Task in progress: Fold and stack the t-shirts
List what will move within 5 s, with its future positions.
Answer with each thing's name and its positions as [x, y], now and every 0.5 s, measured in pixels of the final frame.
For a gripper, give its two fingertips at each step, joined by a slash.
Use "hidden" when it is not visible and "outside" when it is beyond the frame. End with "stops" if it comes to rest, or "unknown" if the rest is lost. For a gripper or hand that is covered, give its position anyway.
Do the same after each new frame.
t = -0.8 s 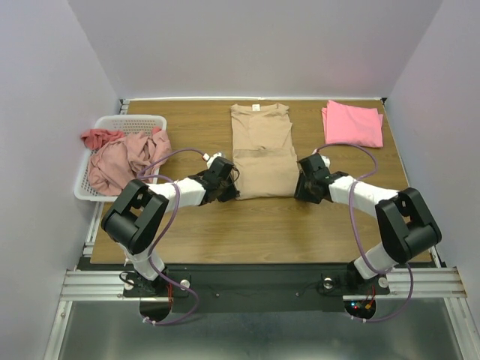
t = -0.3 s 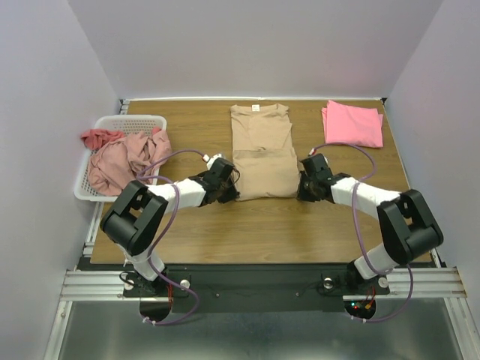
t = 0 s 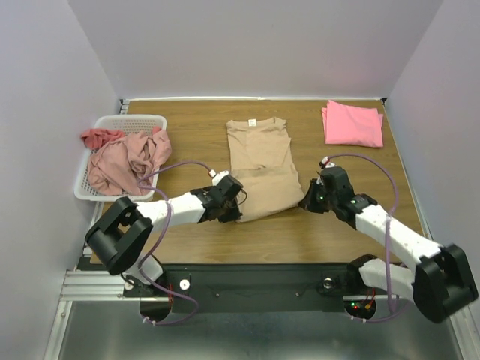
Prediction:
tan t-shirt: [263, 169] [263, 160] [265, 151] [261, 147] [258, 145] [258, 145] [259, 144] [261, 143] [300, 127] [329, 113] [340, 101]
left gripper: [239, 219]/[241, 215] [236, 186]/[239, 183] [235, 147]/[238, 144] [231, 129]/[234, 126] [215, 132]/[231, 125] [201, 148]/[224, 140] [196, 168]/[215, 160] [191, 189]/[206, 181] [190, 193]/[204, 185] stops
right gripper: [299, 203]/[301, 206] [301, 175]/[303, 179] [302, 143]/[304, 146] [295, 126]/[297, 129] [287, 128]/[302, 132] [284, 136]/[303, 141] [285, 138]/[297, 142] [286, 140]/[290, 142] [317, 108]/[320, 110] [336, 82]/[339, 84] [344, 68]/[347, 70]

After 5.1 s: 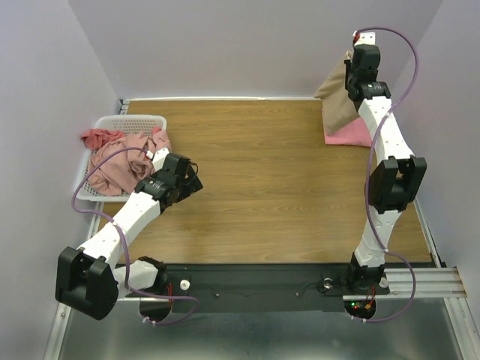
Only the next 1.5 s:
tan t-shirt: [342, 97] [347, 111] [353, 121] [353, 121]
right gripper: [347, 65]/[349, 66] [353, 77]/[356, 79] [355, 106]/[391, 103] [355, 110]/[374, 118]

